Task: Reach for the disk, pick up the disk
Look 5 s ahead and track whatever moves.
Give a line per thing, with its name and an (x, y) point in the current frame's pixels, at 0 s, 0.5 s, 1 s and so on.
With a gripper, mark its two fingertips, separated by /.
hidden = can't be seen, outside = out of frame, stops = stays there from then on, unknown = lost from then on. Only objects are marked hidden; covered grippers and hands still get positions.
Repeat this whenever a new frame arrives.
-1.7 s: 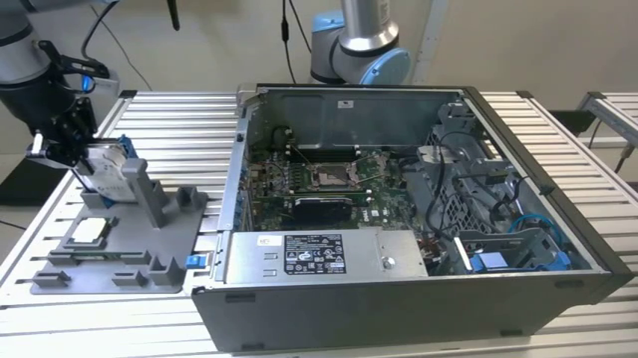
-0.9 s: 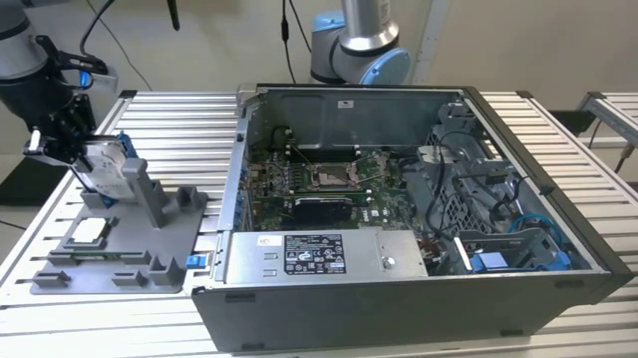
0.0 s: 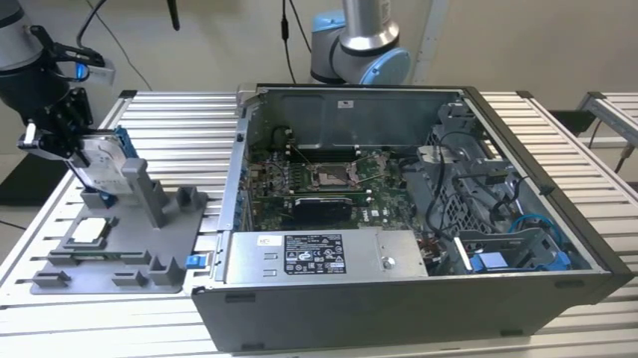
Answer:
hard disk in blue caddy: (109, 166) (106, 162) (103, 157) (100, 151) (96, 144) (94, 140) (91, 136) (88, 132) (84, 128) (80, 122) (76, 115)
gripper: (90, 161)/(90, 161) (88, 157)/(88, 157) (84, 151)/(84, 151) (81, 145)/(81, 145) (77, 139)/(77, 139) (73, 134)/(73, 134) (70, 131)/(70, 131) (66, 129)/(66, 129) (61, 123)/(61, 123) (56, 115)/(56, 115) (51, 108)/(51, 108)

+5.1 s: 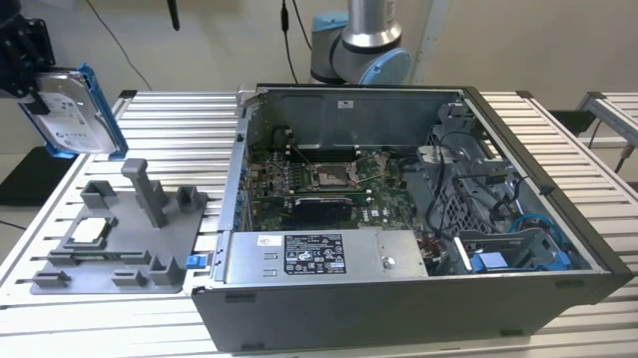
hard disk in blue caddy: (75, 113) (70, 108) (64, 98) (56, 85) (47, 69) (37, 53) (28, 38) (25, 34) (24, 32) (23, 31) (20, 24)
gripper: (50, 108)/(50, 108) (45, 102)/(45, 102) (39, 94)/(39, 94) (30, 79)/(30, 79) (20, 62)/(20, 62) (9, 44)/(9, 44) outside outside outside outside outside

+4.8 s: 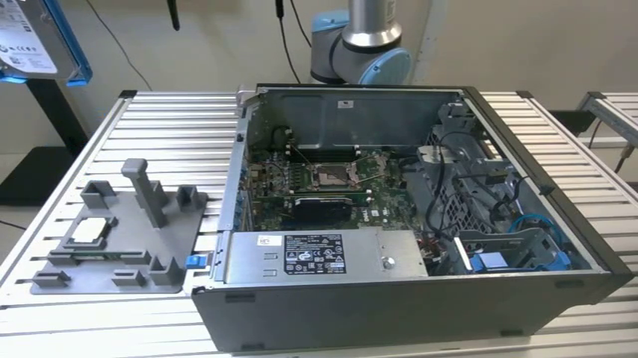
hard disk in blue caddy: (20, 25) (19, 23) (21, 22) (27, 22) (32, 21) (38, 21) (45, 21) (53, 21) (61, 21) (70, 20) (77, 20)
gripper: outside outside outside outside outside (3, 5)/(3, 5) (12, 6)/(12, 6) (23, 6)/(23, 6) (32, 6)/(32, 6) (40, 6)/(40, 6) (48, 6)/(48, 6)

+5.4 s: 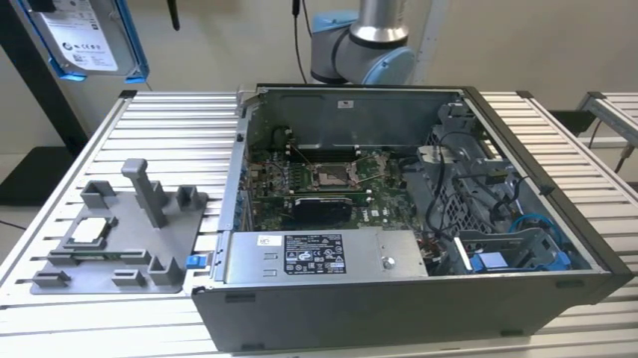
hard disk in blue caddy: (84, 20) (92, 20) (101, 20) (110, 20) (119, 20) (129, 20) (139, 20) (150, 20) (161, 20) (170, 20) (181, 20)
gripper: (55, 6)/(55, 6) (65, 6)/(65, 6) (74, 6)/(74, 6) (84, 7)/(84, 7) (95, 7)/(95, 7) (105, 7)/(105, 7) (116, 7)/(116, 7) (127, 7)/(127, 7) (138, 7)/(138, 7) (149, 8)/(149, 8) (160, 8)/(160, 8)

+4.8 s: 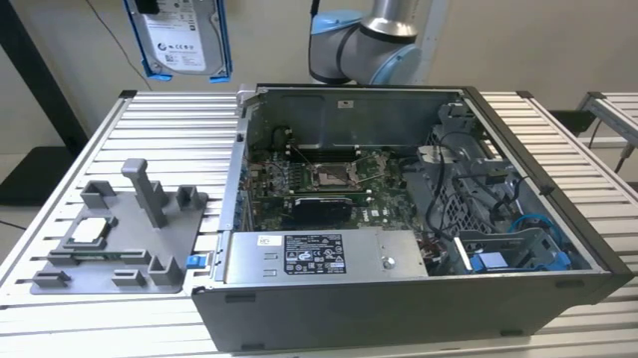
hard disk in blue caddy: (176, 20) (187, 20) (199, 20) (210, 20) (222, 20) (234, 20) (245, 20) (258, 20) (271, 20) (284, 20) (297, 20)
gripper: (156, 8)/(156, 8) (168, 8)/(168, 8) (179, 8)/(179, 8) (191, 8)/(191, 8) (202, 8)/(202, 8) (214, 8)/(214, 8) (226, 9)/(226, 9) (239, 9)/(239, 9) (252, 9)/(252, 9) (264, 9)/(264, 9) (277, 9)/(277, 9)

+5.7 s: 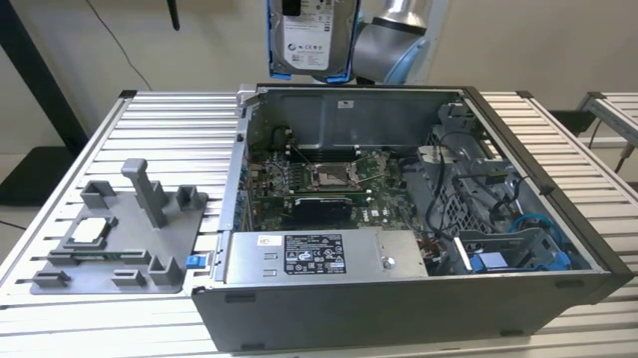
hard disk in blue caddy: (314, 20) (326, 20) (338, 20) (352, 20) (367, 20) (381, 20) (396, 20) (411, 20) (421, 20) (431, 20) (441, 20)
gripper: (294, 10)/(294, 10) (306, 10)/(306, 10) (318, 10)/(318, 10) (331, 10)/(331, 10) (347, 10)/(347, 10) (363, 11)/(363, 11) (379, 11)/(379, 11) (393, 11)/(393, 11) (403, 11)/(403, 11) (414, 12)/(414, 12) (424, 12)/(424, 12)

